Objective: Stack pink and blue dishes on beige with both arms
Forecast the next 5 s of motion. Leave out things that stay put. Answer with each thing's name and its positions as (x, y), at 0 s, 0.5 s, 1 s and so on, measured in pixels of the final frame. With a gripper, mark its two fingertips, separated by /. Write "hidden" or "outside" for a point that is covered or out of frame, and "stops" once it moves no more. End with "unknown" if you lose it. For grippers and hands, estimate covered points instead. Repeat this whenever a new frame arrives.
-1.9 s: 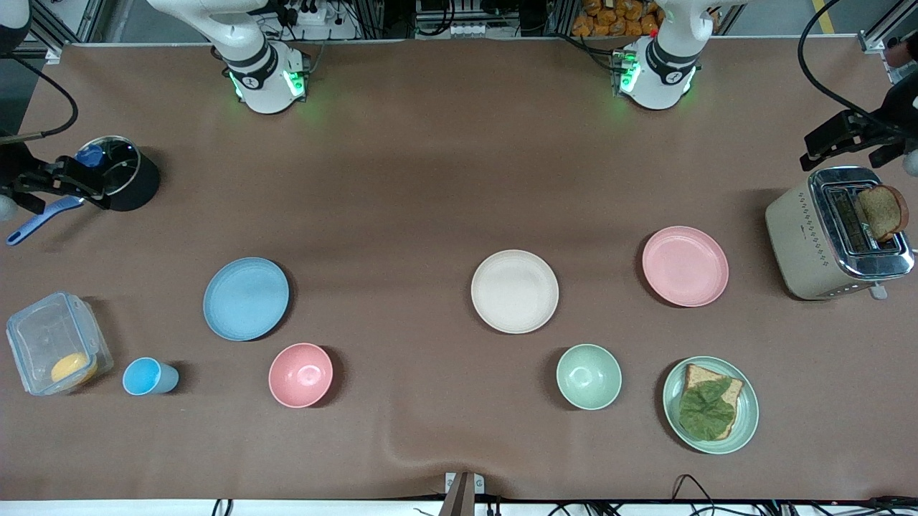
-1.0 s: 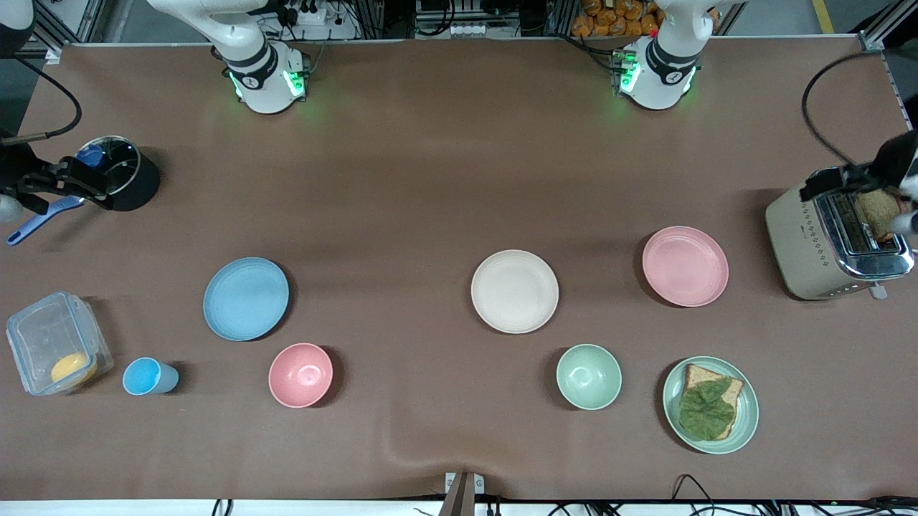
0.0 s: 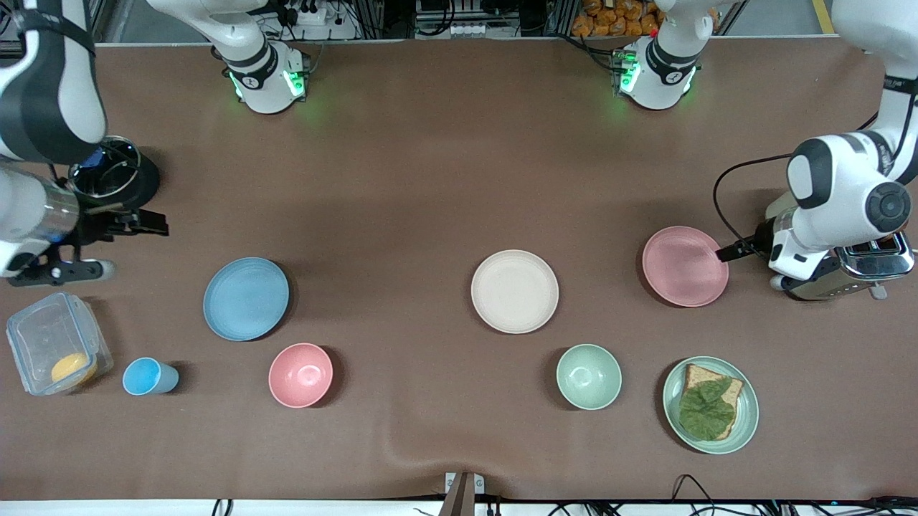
pink plate: (686, 267) (686, 267) (686, 267) (689, 269) (696, 272) (700, 276) (691, 272) (708, 260) (695, 250) (633, 248) (580, 238)
blue plate: (247, 298) (247, 298) (247, 298) (247, 298) (247, 298) (247, 298) (247, 298) (247, 302) (245, 316) (244, 320) (251, 307)
robot's left gripper: (720, 256)/(753, 241) (709, 262)/(738, 248) (706, 261)/(730, 249) (712, 258)/(720, 254) (719, 258)/(725, 255) (736, 262)/(739, 261) (731, 257)/(733, 256) (758, 245)/(761, 244) (757, 236)/(760, 235) (677, 245)/(679, 245) (623, 235)/(625, 235)
robot's right gripper: (115, 236)/(165, 231) (139, 259)/(190, 250) (149, 270)/(198, 262) (160, 285)/(202, 280) (191, 296)/(227, 296) (188, 300)/(222, 299) (206, 300)/(212, 300) (208, 301)/(210, 301) (199, 320)/(201, 320) (195, 322)/(197, 322) (203, 306)/(204, 306)

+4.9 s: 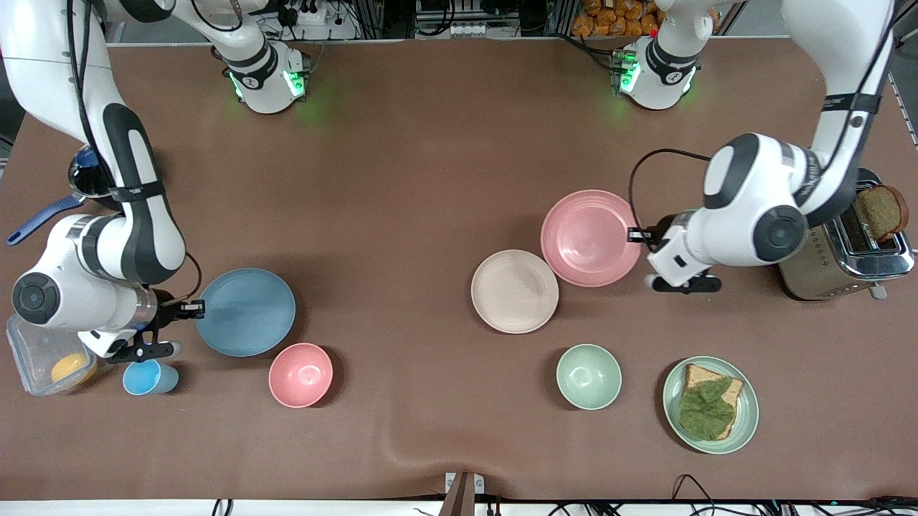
pink plate: (591, 238) (551, 238) (531, 247) (526, 262) (524, 271) (520, 277) (517, 284) stops
blue plate: (245, 312) (264, 292) (282, 285) (300, 282) (319, 278) (337, 275) (356, 272) (394, 273) (437, 275) (476, 281) (501, 286)
robot's left gripper: (636, 237)/(638, 237) (592, 234)/(594, 234) (568, 240)/(570, 240) (564, 256)/(566, 256) (564, 272)/(566, 272) (555, 275)/(557, 275) (556, 278)/(558, 278) (546, 283)/(566, 282) (567, 299)/(604, 296) (633, 275)/(677, 268) (701, 252)/(754, 240)
robot's right gripper: (198, 314)/(200, 313) (215, 297)/(217, 296) (236, 291)/(238, 291) (253, 287)/(255, 286) (260, 283)/(262, 283) (281, 276)/(283, 276) (308, 269)/(310, 269) (327, 266)/(329, 266) (382, 259)/(384, 259) (436, 264)/(438, 264) (460, 271)/(462, 271)

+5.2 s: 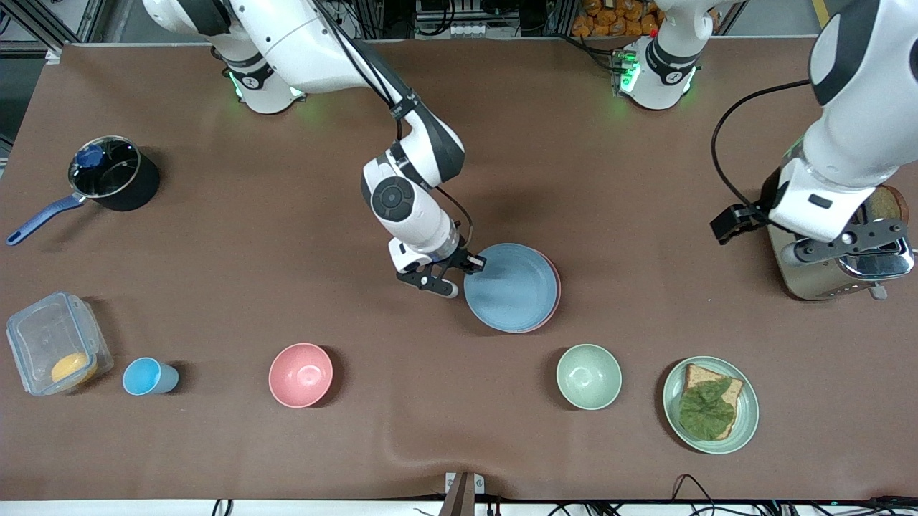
robot's left gripper: (722, 240)/(777, 225) (732, 237)/(786, 221) (735, 235)/(790, 219) (735, 235)/(790, 220) (733, 235)/(788, 220) (728, 235)/(783, 220) (729, 236)/(785, 221) (734, 236)/(790, 221) (740, 234)/(797, 218) (735, 215)/(794, 204) (751, 210)/(808, 202)
robot's right gripper: (470, 269)/(472, 270) (474, 273)/(476, 274) (449, 275)/(478, 284) (318, 302)/(360, 303) (196, 302)/(242, 295) (134, 275)/(185, 265) (121, 246)/(174, 237) (117, 226)/(169, 218) (106, 191)/(160, 186) (64, 160)/(119, 161) (55, 167)/(111, 168)

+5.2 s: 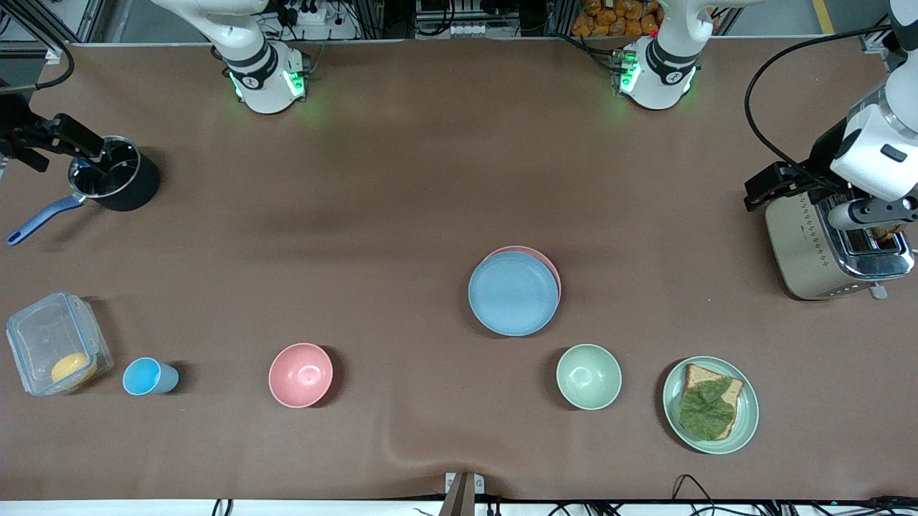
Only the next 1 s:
robot's left gripper: (750, 206)/(807, 200) (766, 201)/(824, 194) (782, 198)/(839, 190)

